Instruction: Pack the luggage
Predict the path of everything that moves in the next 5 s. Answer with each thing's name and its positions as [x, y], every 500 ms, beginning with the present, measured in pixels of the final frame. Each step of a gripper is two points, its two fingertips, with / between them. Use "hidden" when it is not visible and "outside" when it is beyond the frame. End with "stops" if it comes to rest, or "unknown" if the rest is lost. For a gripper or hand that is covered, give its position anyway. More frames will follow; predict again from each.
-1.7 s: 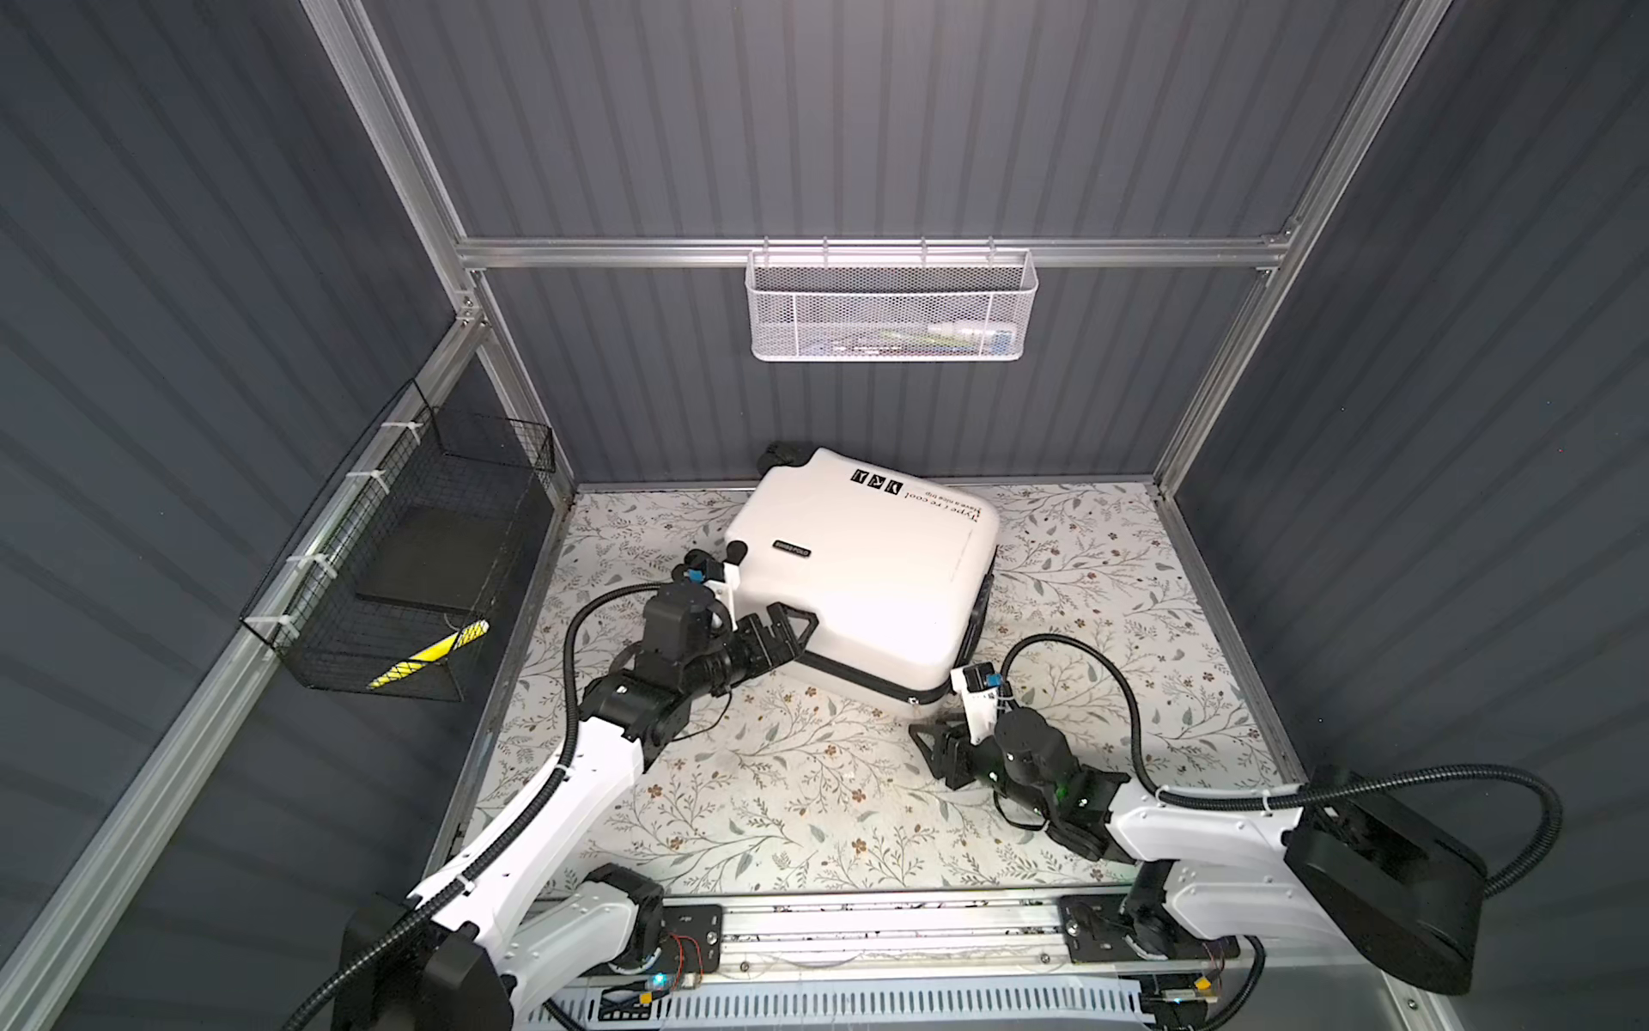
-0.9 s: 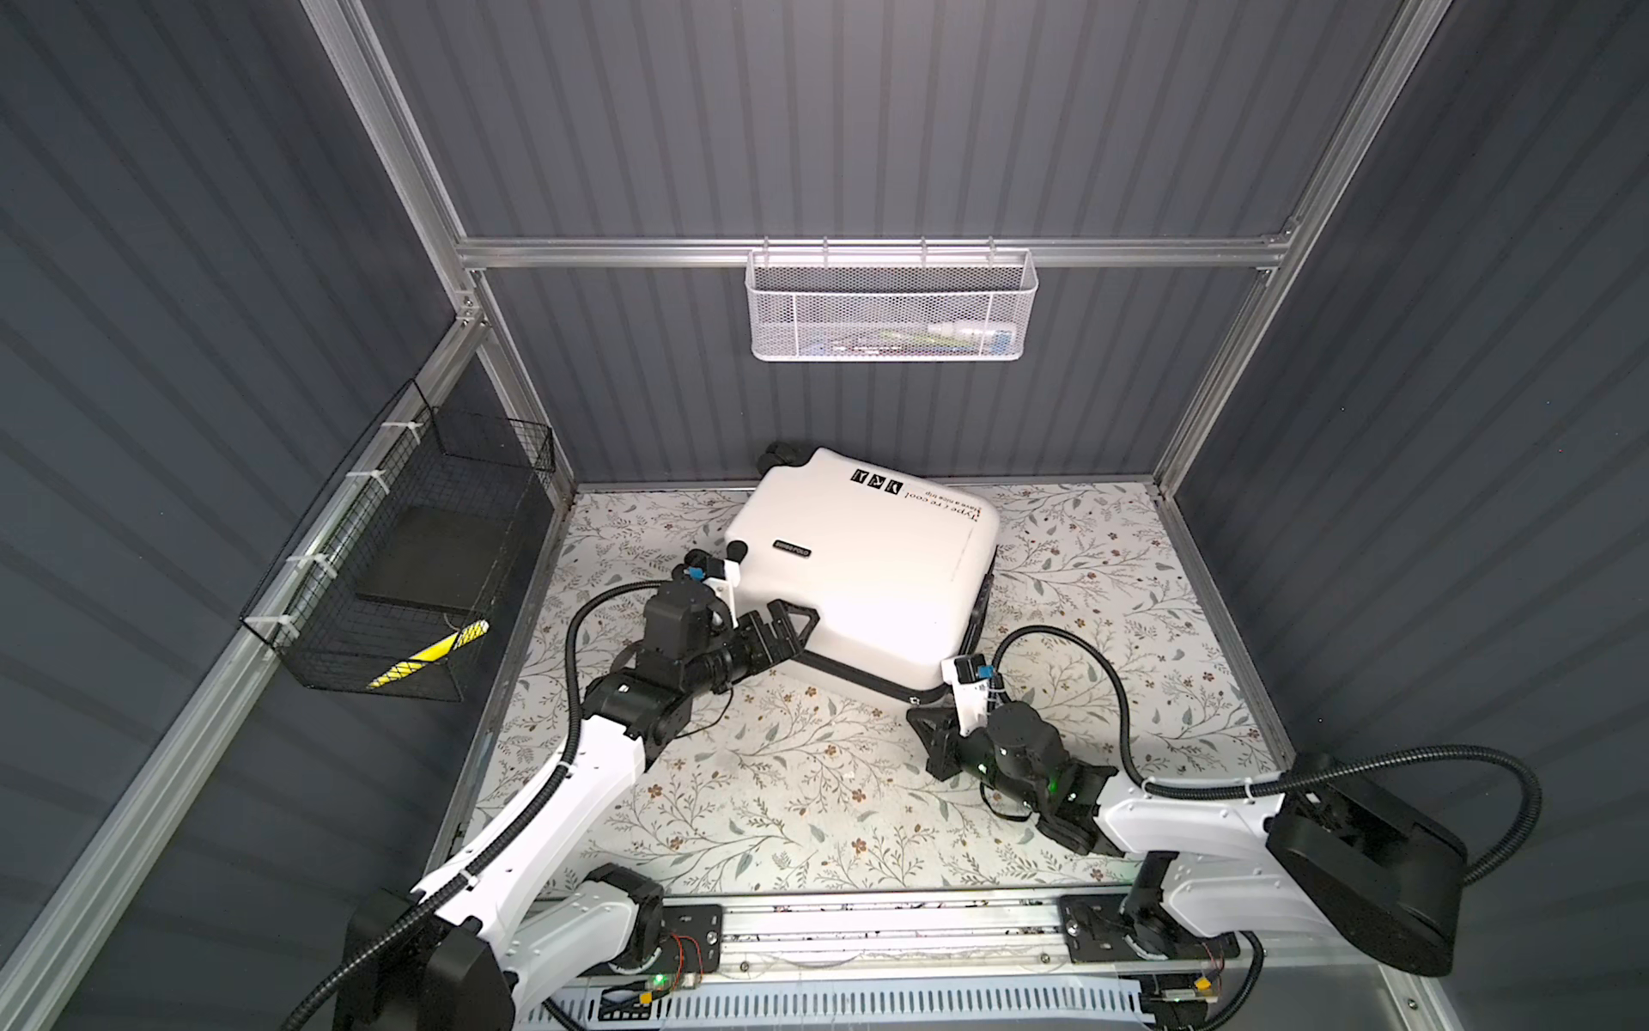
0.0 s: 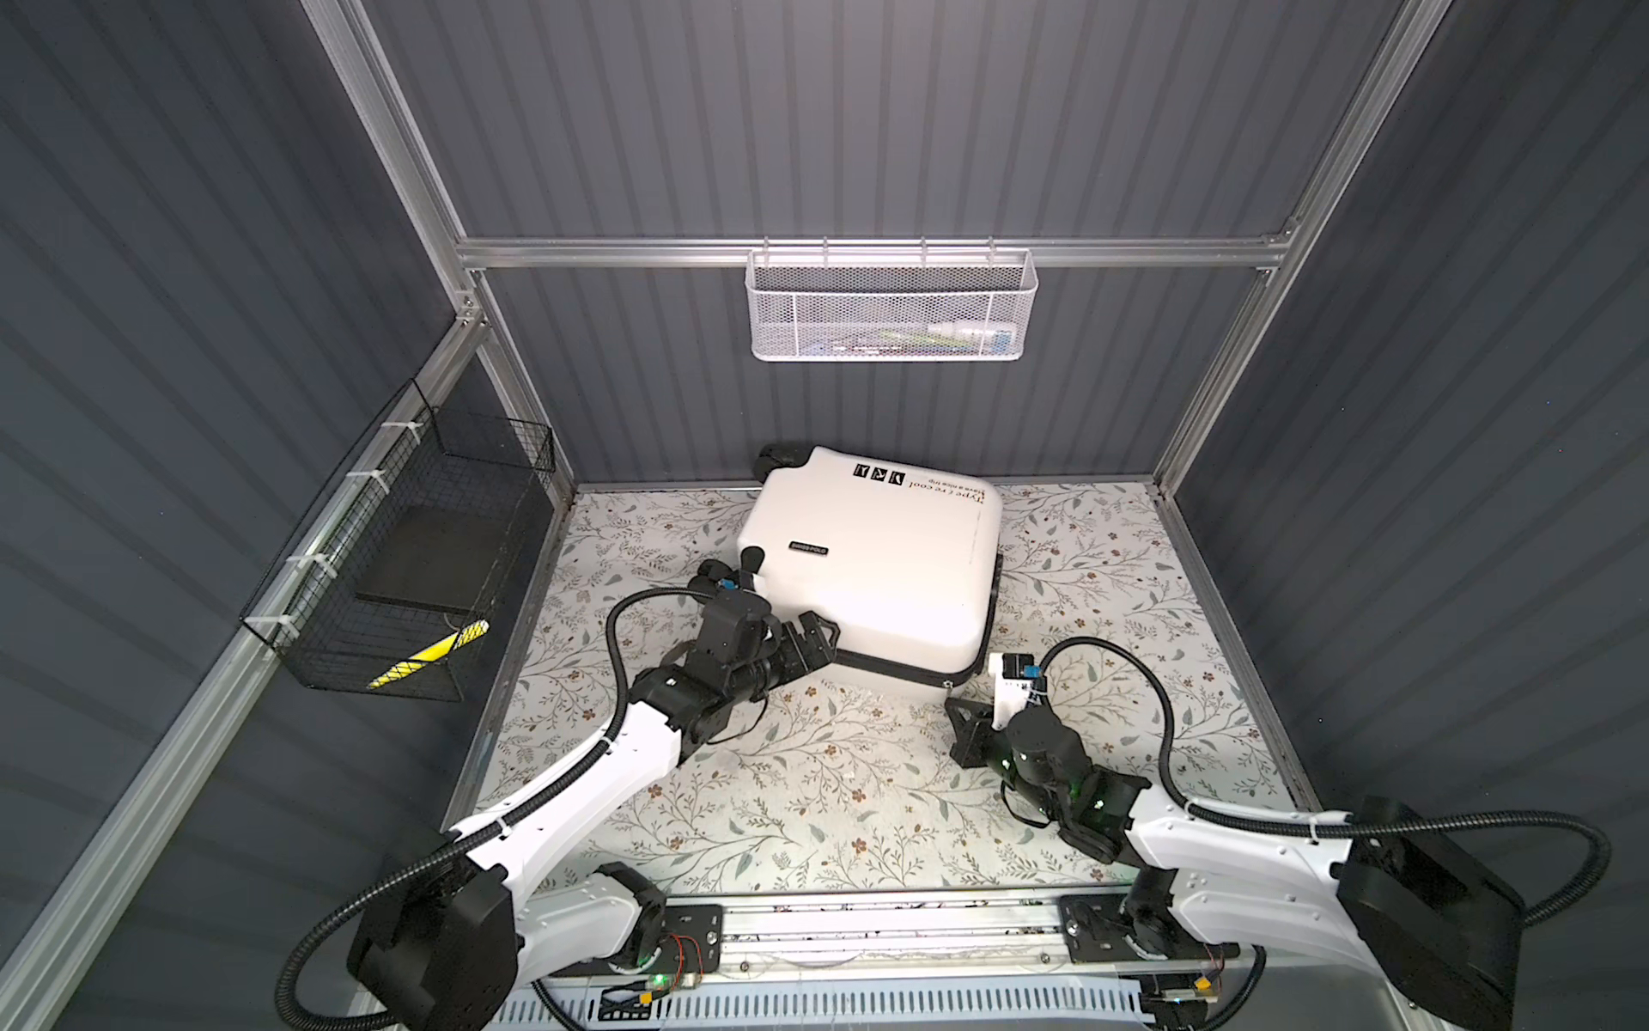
white hard-shell suitcase: [868, 562] [870, 562] [871, 562] [871, 562] [871, 562] [871, 562] [871, 562] [854, 573] [840, 583] stops
robot's left gripper: [785, 654]/[836, 630] [785, 639]/[838, 615] [778, 631]/[835, 617] [795, 669]/[849, 663] [791, 664]/[846, 656] [791, 656]/[847, 647] [777, 635]/[835, 622] [712, 628]/[769, 602] [683, 636]/[737, 603] [701, 611]/[748, 579] [713, 598]/[758, 566]
robot's right gripper: [947, 701]/[948, 701] [962, 691]/[980, 693] [1039, 628]/[1062, 645] [1011, 591]/[1028, 617] [1000, 590]/[1015, 616] [986, 593]/[997, 612] [981, 610]/[988, 621] [935, 678]/[951, 695] [1031, 534]/[1059, 570] [980, 474]/[1005, 508] [938, 505]/[960, 534]

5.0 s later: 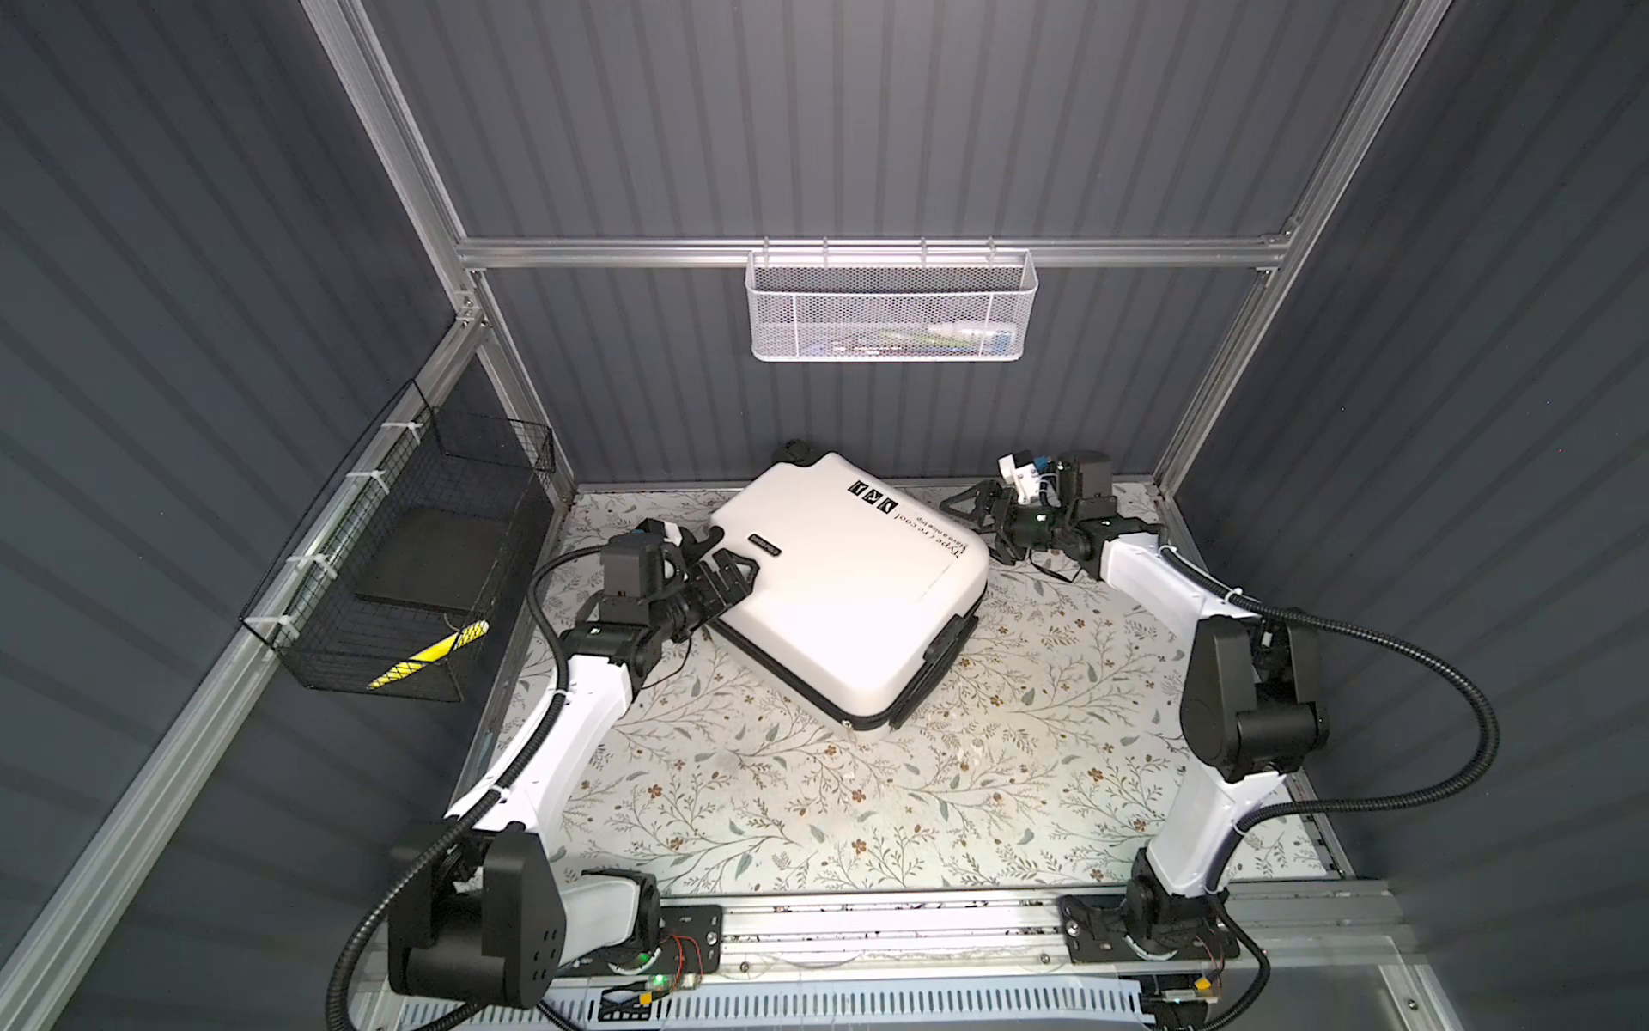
white hard-shell suitcase: [840, 583] [871, 576] [899, 570] [899, 570] [899, 570] [901, 570] [919, 571] stops
robot's left gripper: [713, 598]/[758, 566] [747, 567]/[792, 538] [792, 543]/[838, 520] [750, 572]/[802, 558] [722, 640]/[775, 623] [766, 633]/[811, 619] [827, 621]/[874, 613] [787, 642]/[842, 640] [769, 691]/[825, 692] [782, 701]/[832, 707] [791, 700]/[827, 710]
robot's right gripper: [938, 505]/[960, 534] [964, 551]/[982, 579] [1021, 579]/[1045, 609] [1028, 619]/[1061, 646] [1026, 644]/[1062, 666] [1019, 650]/[1056, 673] [1019, 641]/[1058, 666] [1057, 601]/[1099, 630] [1041, 572]/[1073, 604] [1027, 576]/[1054, 606] [1029, 592]/[1064, 621]

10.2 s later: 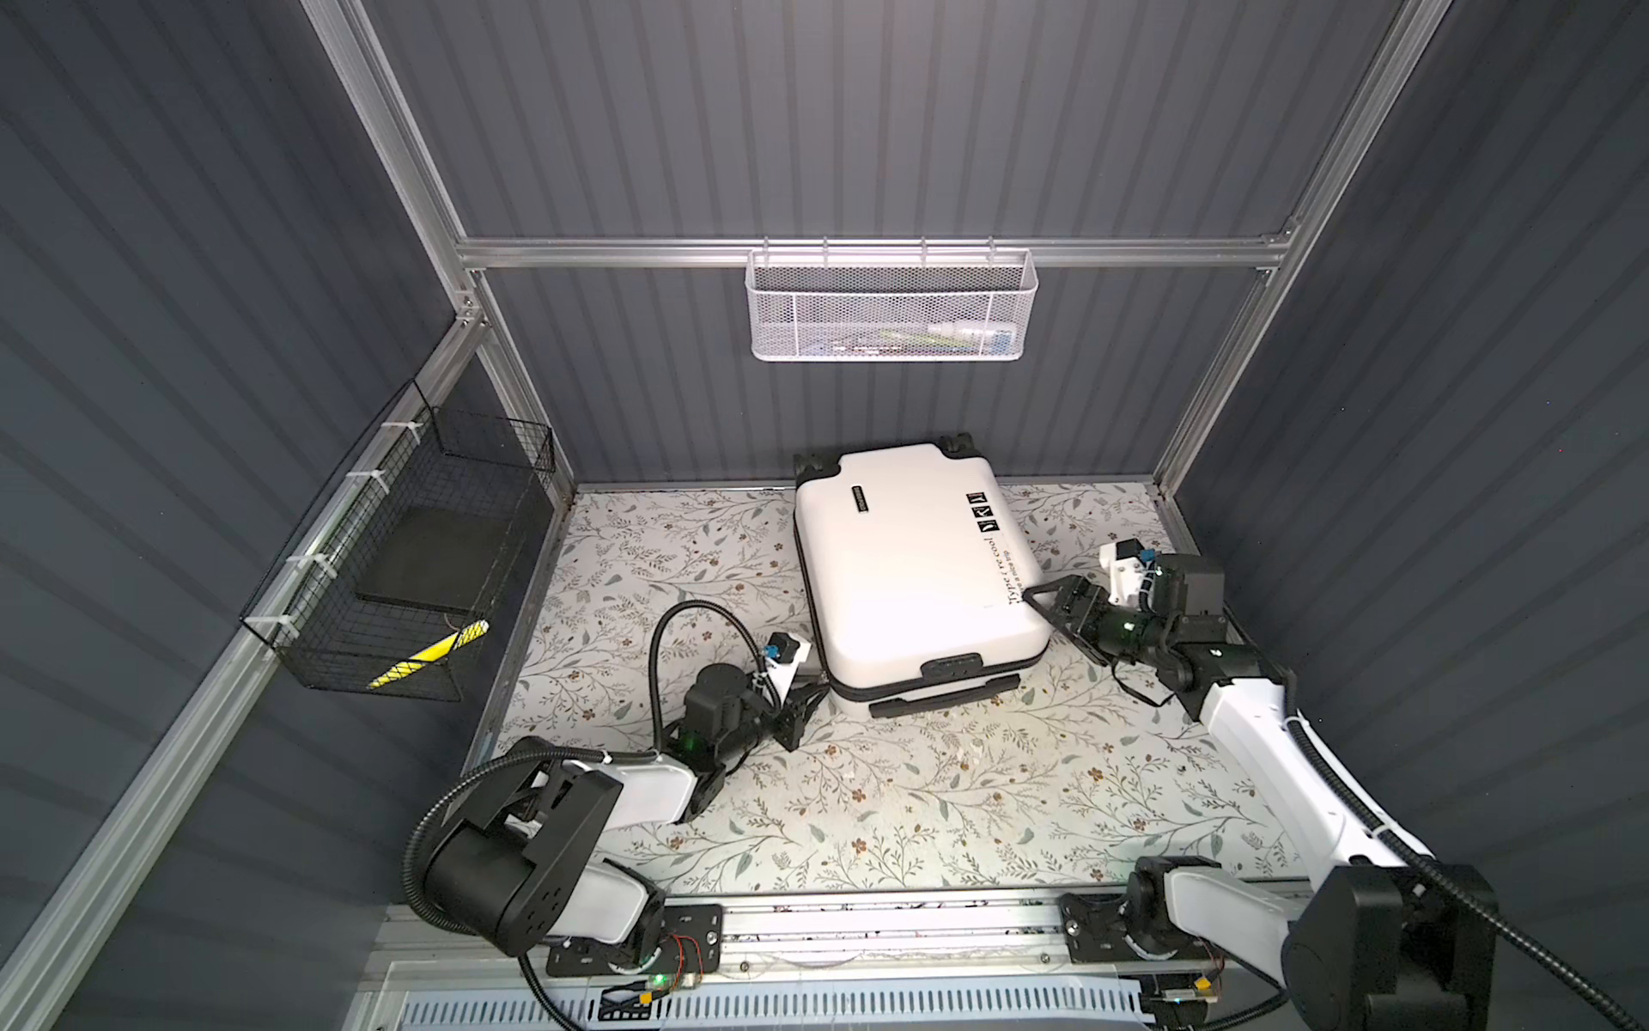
robot's left gripper: [820, 680]/[829, 687] [827, 686]/[828, 686] [821, 681]/[821, 681] [800, 673]/[821, 688] [803, 678]/[825, 694] [811, 677]/[829, 692] [825, 684]/[827, 685] [822, 691]/[823, 691] [829, 708]/[830, 708] [839, 716]/[840, 717] [823, 714]/[824, 714]
robot's right gripper: [1024, 595]/[1053, 621] [1024, 595]/[1052, 621] [1024, 594]/[1052, 621] [1024, 595]/[1052, 620] [1024, 595]/[1052, 621] [1024, 595]/[1052, 621] [1024, 595]/[1052, 620] [1024, 594]/[1051, 620] [1024, 590]/[1049, 616] [997, 586]/[1024, 609] [987, 591]/[1014, 616]

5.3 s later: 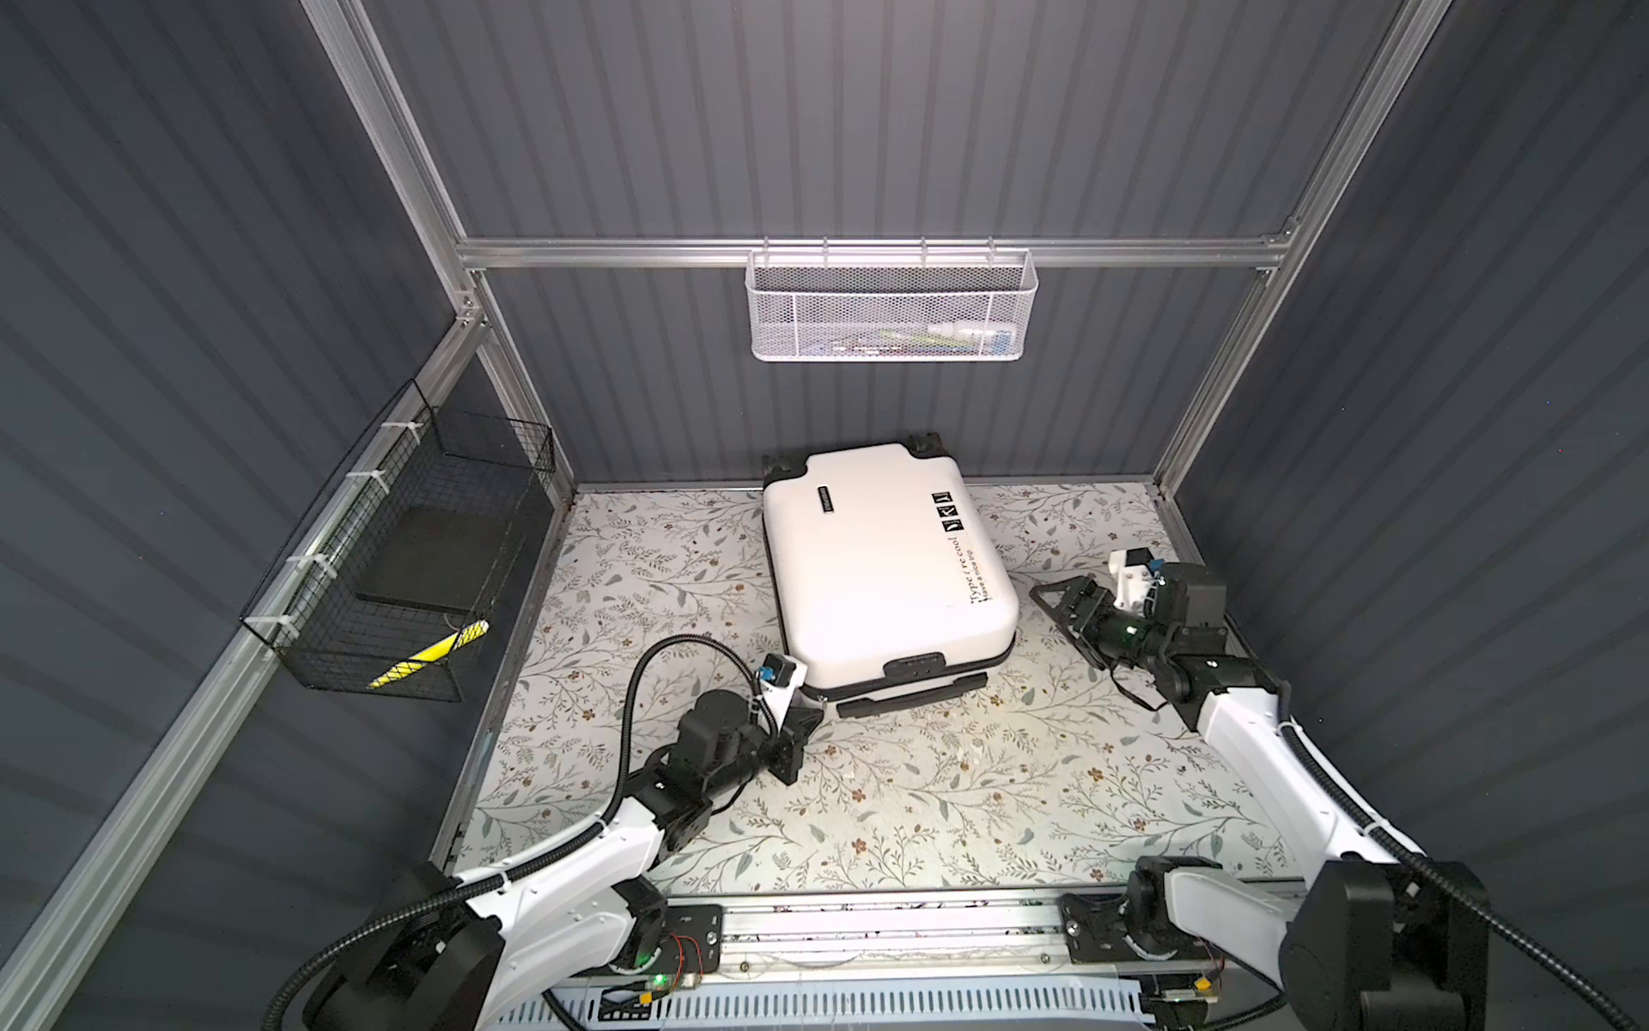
white hard-shell suitcase: [886, 575] [886, 575] [883, 578] [880, 580] [879, 580] [877, 580] [875, 580] [870, 582] [859, 585] [845, 588] [837, 590]
robot's left gripper: [822, 714]/[822, 715] [824, 708]/[825, 709] [806, 697]/[824, 708] [779, 711]/[805, 723] [783, 706]/[801, 714] [787, 706]/[803, 713] [795, 710]/[796, 711] [791, 717]/[791, 718] [801, 728]/[802, 728] [825, 734]/[826, 735] [823, 733]/[824, 733]
robot's right gripper: [1030, 591]/[1055, 621] [1022, 606]/[1043, 631] [1002, 617]/[1023, 641] [994, 624]/[1015, 647] [994, 624]/[1015, 646] [993, 624]/[1015, 647] [992, 625]/[1013, 647] [986, 628]/[1009, 650] [970, 635]/[993, 657] [949, 648]/[972, 669] [981, 633]/[1004, 651]

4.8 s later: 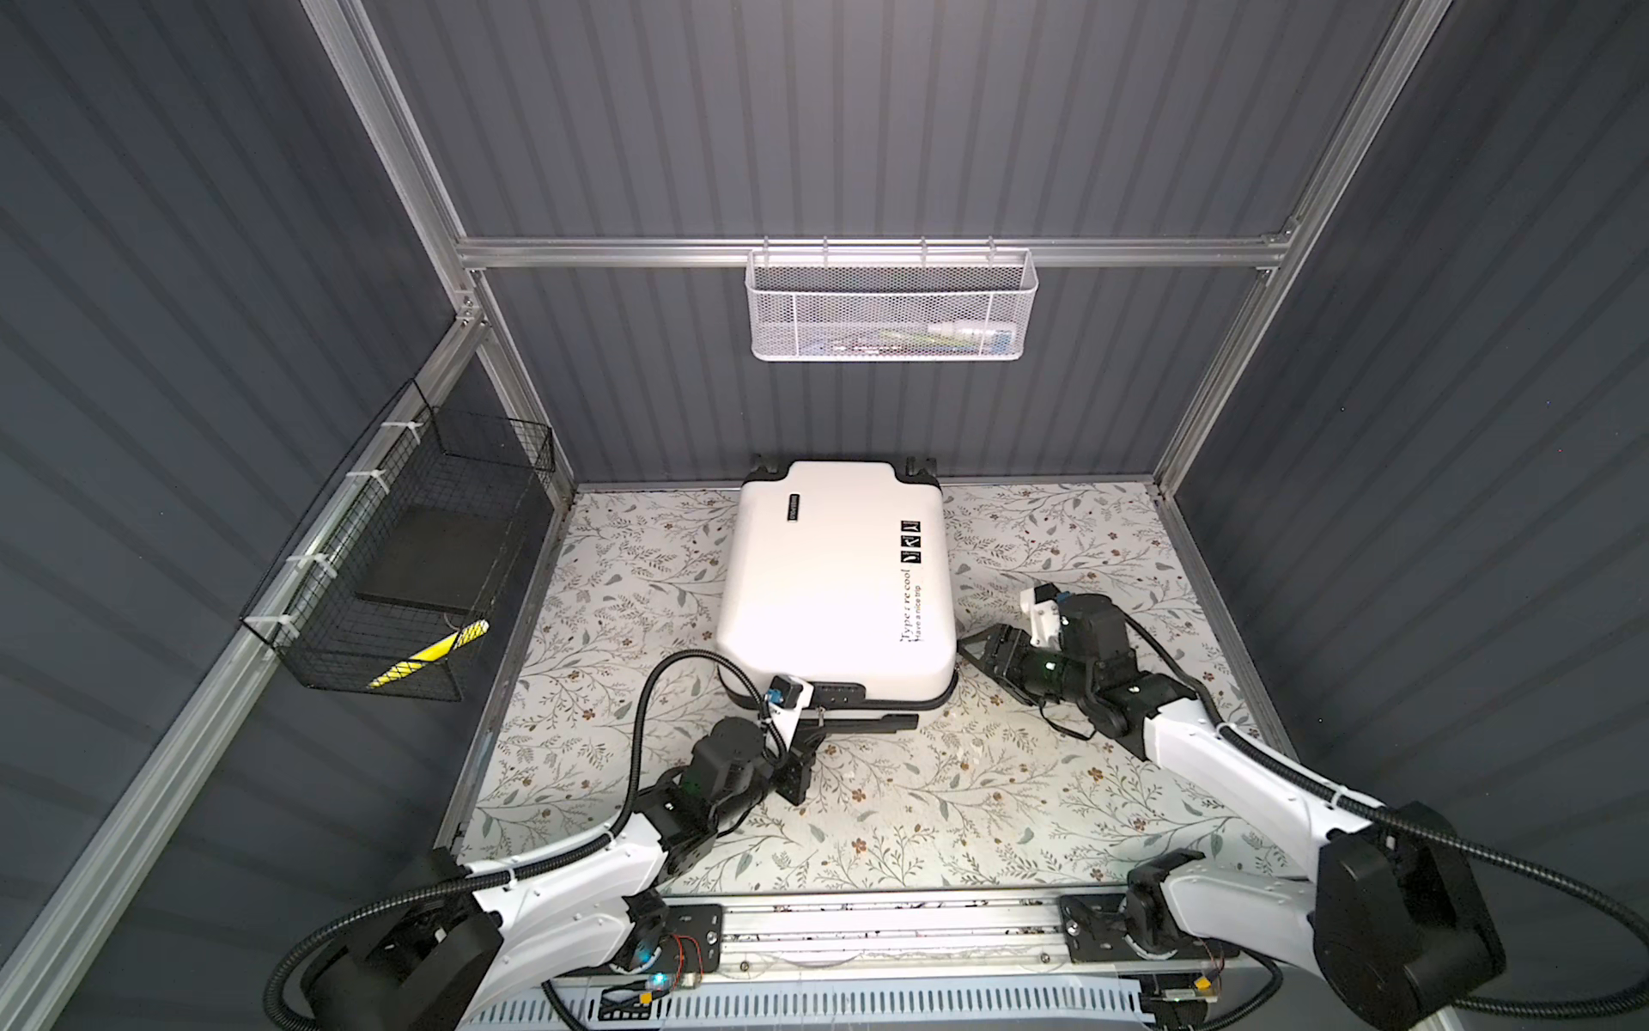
robot's right gripper: [957, 646]/[981, 666] [988, 654]/[1015, 664] [973, 698]/[998, 700] [956, 695]/[979, 691] [957, 685]/[977, 681] [952, 680]/[967, 675] [960, 682]/[961, 681] [968, 696]/[970, 696] [957, 723]/[958, 723] [927, 735]/[929, 735] [897, 737]/[899, 736]

